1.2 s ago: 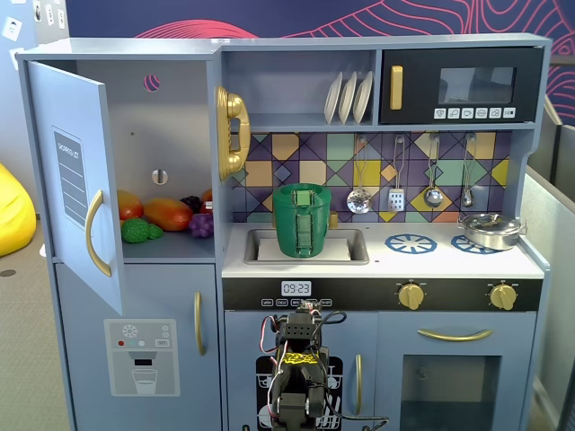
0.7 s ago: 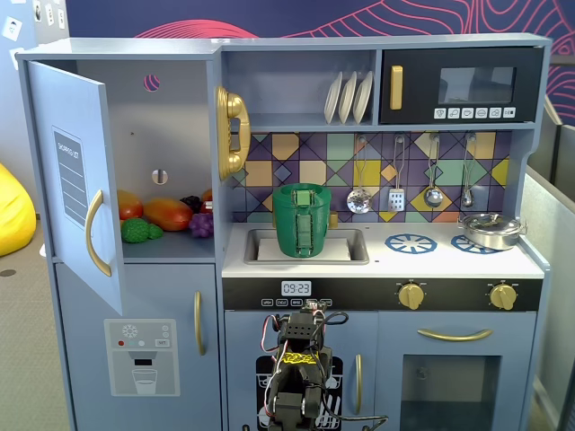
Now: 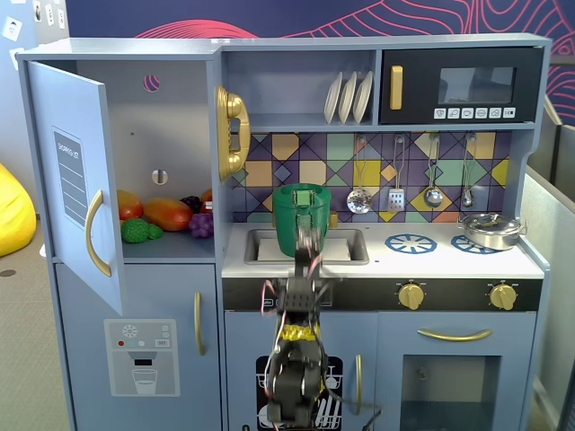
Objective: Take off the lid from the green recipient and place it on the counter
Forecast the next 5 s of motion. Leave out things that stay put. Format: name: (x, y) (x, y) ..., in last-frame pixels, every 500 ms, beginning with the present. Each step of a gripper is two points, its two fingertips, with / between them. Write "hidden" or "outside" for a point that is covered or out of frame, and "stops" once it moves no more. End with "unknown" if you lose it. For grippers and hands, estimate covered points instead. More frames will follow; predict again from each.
green lid: (302, 195) (302, 195) (302, 195) (302, 195) (303, 190) (326, 169) (384, 193) (404, 230) (404, 246) stops
black robot gripper: (303, 277)/(309, 277) (295, 224)/(314, 224) (292, 207)/(319, 207) (294, 198)/(316, 198) (295, 193)/(313, 193) (315, 174)/(333, 174) (368, 196)/(385, 199) (386, 232)/(402, 234) (386, 244)/(404, 248) (349, 252)/(365, 254) (301, 272)/(312, 273)

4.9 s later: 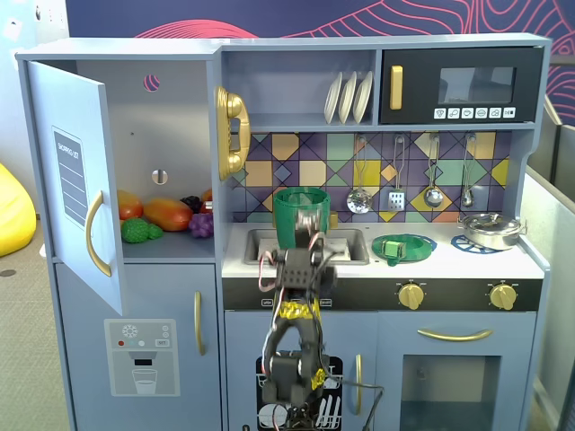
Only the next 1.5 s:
black robot gripper: (301, 261)/(313, 262) (300, 315)/(307, 315) (300, 336)/(305, 336) (300, 338)/(305, 338)

